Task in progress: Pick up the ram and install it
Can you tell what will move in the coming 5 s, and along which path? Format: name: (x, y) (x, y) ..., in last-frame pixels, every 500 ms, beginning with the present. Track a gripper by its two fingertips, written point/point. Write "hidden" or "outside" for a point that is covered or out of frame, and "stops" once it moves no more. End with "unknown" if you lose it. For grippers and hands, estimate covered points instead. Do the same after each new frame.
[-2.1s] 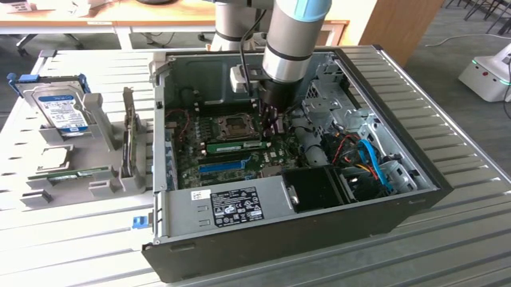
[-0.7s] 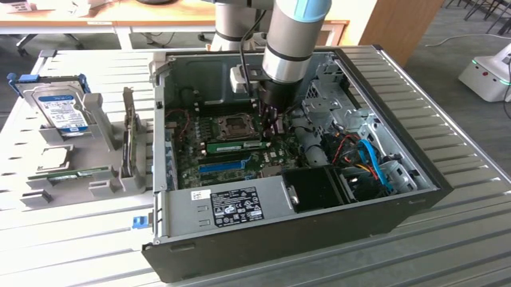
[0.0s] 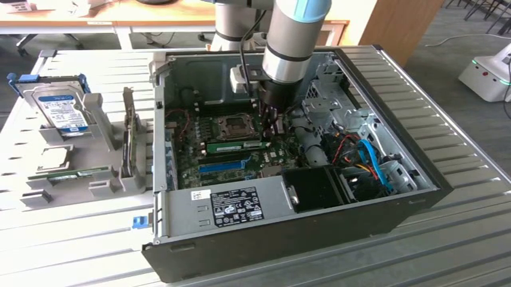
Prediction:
black robot gripper: (263, 141)/(268, 141) (263, 141)/(268, 141) (263, 141)/(268, 141) (263, 140)/(268, 140) (263, 140)/(268, 140) (263, 138)/(268, 138) (263, 136)/(268, 136) (263, 133)/(268, 133) stops

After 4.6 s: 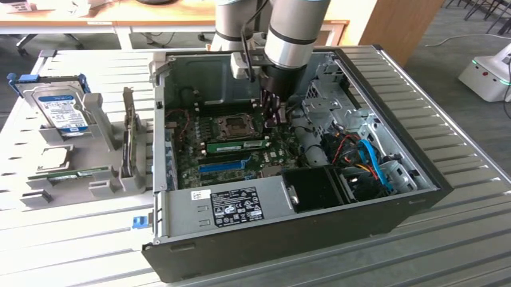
black robot gripper: (263, 131)/(268, 131) (261, 131)/(266, 131) (258, 131)/(263, 131) (253, 132)/(258, 132) (247, 132)/(252, 132) (241, 133)/(246, 133) (235, 134)/(239, 134) (229, 135)/(234, 135) (224, 136)/(229, 136) stops

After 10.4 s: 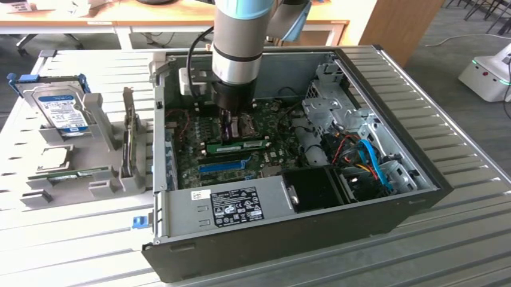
black robot gripper: (223, 144)/(228, 144) (223, 144)/(228, 144) (223, 145)/(228, 145) (223, 145)/(228, 145) (223, 144)/(228, 144) (223, 142)/(228, 142) (223, 140)/(228, 140) (223, 138)/(227, 138) (222, 136)/(227, 136) (222, 133)/(227, 133) (222, 130)/(227, 130)

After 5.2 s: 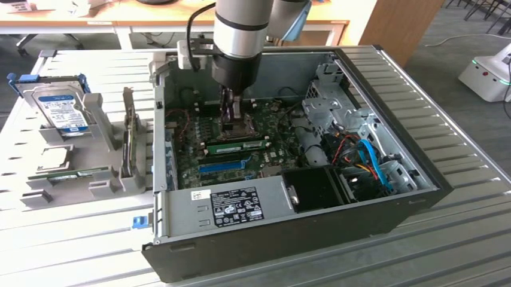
black robot gripper: (222, 129)/(227, 129) (222, 129)/(227, 129) (222, 128)/(227, 128) (223, 127)/(227, 127) (223, 127)/(228, 127) (224, 127)/(229, 127) (226, 127)/(231, 127) (231, 126)/(235, 126) (234, 126)/(239, 126) (237, 126)/(241, 126) (238, 126)/(243, 126)

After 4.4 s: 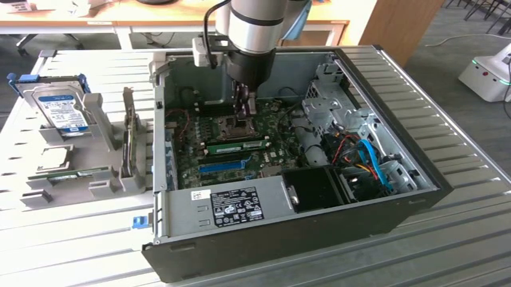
black robot gripper: (236, 126)/(241, 126) (238, 126)/(243, 126) (239, 126)/(244, 126) (239, 126)/(244, 126) (239, 124)/(244, 124) (239, 122)/(244, 122) (239, 120)/(244, 120) (239, 118)/(244, 118) stops

